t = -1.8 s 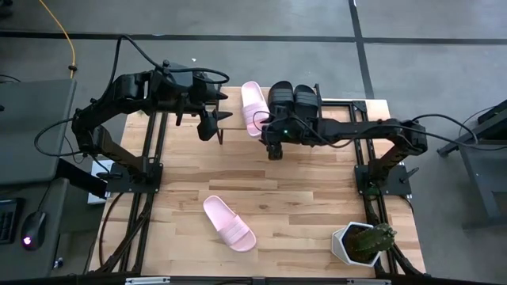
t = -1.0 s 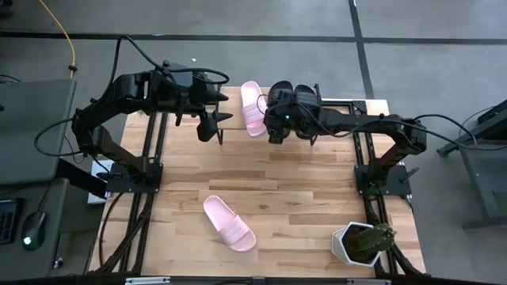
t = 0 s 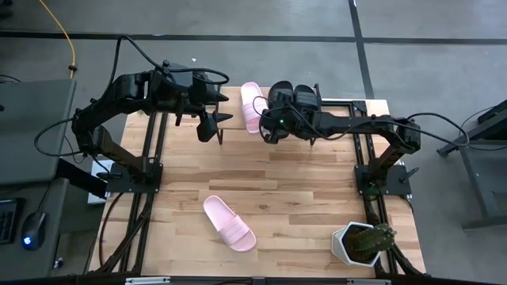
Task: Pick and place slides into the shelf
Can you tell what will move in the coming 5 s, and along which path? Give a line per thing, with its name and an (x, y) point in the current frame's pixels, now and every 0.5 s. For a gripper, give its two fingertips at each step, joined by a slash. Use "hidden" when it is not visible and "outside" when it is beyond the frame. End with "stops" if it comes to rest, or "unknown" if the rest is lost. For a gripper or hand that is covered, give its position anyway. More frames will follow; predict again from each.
robot's right gripper: (263, 114)/(264, 112) (265, 112)/(265, 112) (264, 112)/(264, 112) (268, 111)/(268, 111) (272, 111)/(272, 111) (264, 119)/(267, 115) (262, 121)/(268, 112) (266, 123)/(272, 113) (245, 130)/(248, 119) (244, 113)/(244, 111) (237, 109)/(237, 109)

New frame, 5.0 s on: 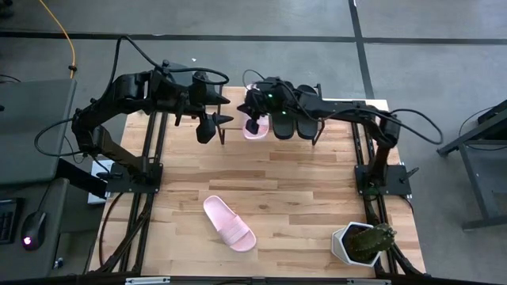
pink slide: (256, 112) (256, 112) (258, 112) (259, 112) (261, 112) (265, 111) stops
robot's left gripper: (230, 103)/(233, 119) (228, 105)/(231, 120) (228, 105)/(231, 120) (228, 105)/(231, 120) (228, 105)/(231, 120) (228, 105)/(231, 120) (228, 105)/(231, 120) (225, 107)/(228, 122) (212, 102)/(215, 118) stops
robot's right gripper: (237, 109)/(237, 109) (235, 106)/(235, 106) (241, 112)/(241, 112) (246, 115)/(246, 115) (252, 115)/(252, 115) (259, 109)/(259, 109) (257, 108)/(257, 108) (244, 112)/(244, 112) (238, 131)/(238, 131) (232, 165)/(232, 165) (231, 191)/(231, 191)

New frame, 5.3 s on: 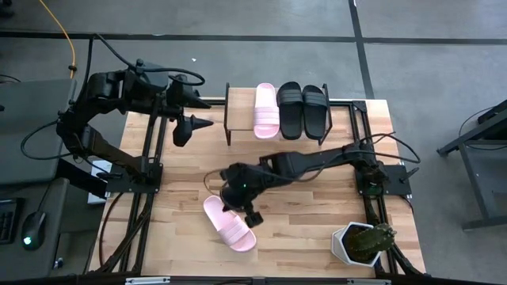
robot's right gripper: (224, 209)/(224, 209) (230, 219)/(230, 219) (234, 228)/(233, 225) (239, 222)/(237, 214) (243, 231)/(240, 223) (240, 235)/(237, 227) (240, 239)/(237, 231) (242, 240)/(238, 232) (240, 237)/(237, 229) (239, 229)/(237, 222) (238, 225)/(237, 219)

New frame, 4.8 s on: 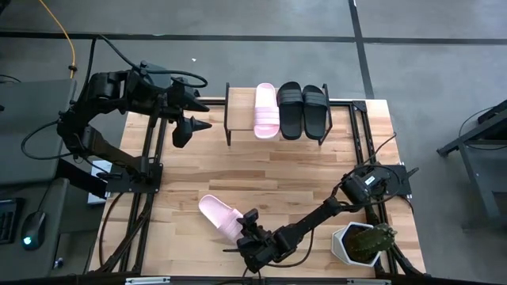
pink slide: (227, 221) (227, 221) (227, 221) (228, 219) (229, 216) (228, 209) (236, 190) (245, 161) (250, 138) (254, 108) (248, 104)
robot's right gripper: (238, 226)/(237, 218) (237, 224)/(237, 223) (237, 223)/(237, 222) (238, 219)/(238, 219) (239, 214)/(239, 214) (238, 209)/(238, 209) (245, 192)/(245, 192) (255, 166)/(255, 166) (259, 140)/(259, 140) (264, 112)/(264, 112) (261, 100)/(261, 100)

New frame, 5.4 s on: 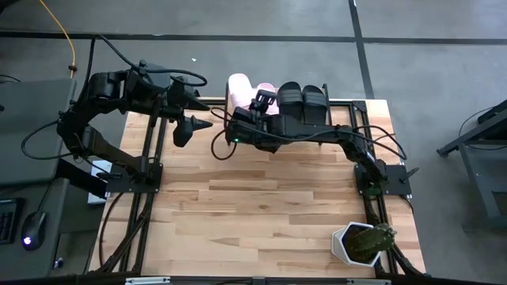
pink slide: (243, 101) (242, 101) (241, 101) (239, 102) (237, 105) (234, 107) (232, 110) stops
robot's right gripper: (253, 100)/(253, 100) (252, 98)/(252, 98) (252, 97)/(252, 96) (249, 100)/(249, 100) (243, 106)/(243, 106) (236, 109)/(236, 109) (232, 117)/(232, 116) (229, 127)/(232, 120) (233, 125)/(236, 115) stops

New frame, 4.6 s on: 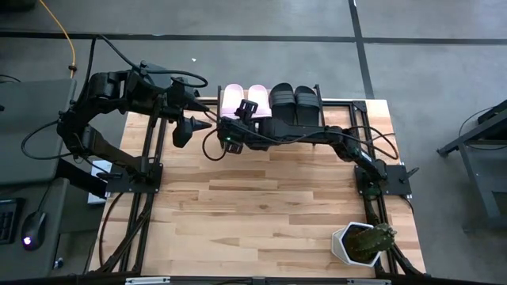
robot's left gripper: (209, 112)/(211, 126) (208, 108)/(211, 122) (202, 103)/(204, 118) (180, 97)/(182, 113) (176, 93)/(177, 109) (172, 90)/(170, 107) (167, 89)/(159, 108) (163, 85)/(160, 102) (162, 94)/(162, 95) (159, 98)/(159, 99) (139, 99)/(139, 99)
robot's right gripper: (231, 126)/(235, 114) (235, 128)/(239, 115) (252, 125)/(257, 110) (269, 130)/(271, 114) (296, 121)/(295, 102) (313, 102)/(313, 81) (315, 95)/(316, 75) (314, 96)/(315, 77) (314, 89)/(314, 87) (319, 90)/(319, 90) (347, 90)/(347, 90)

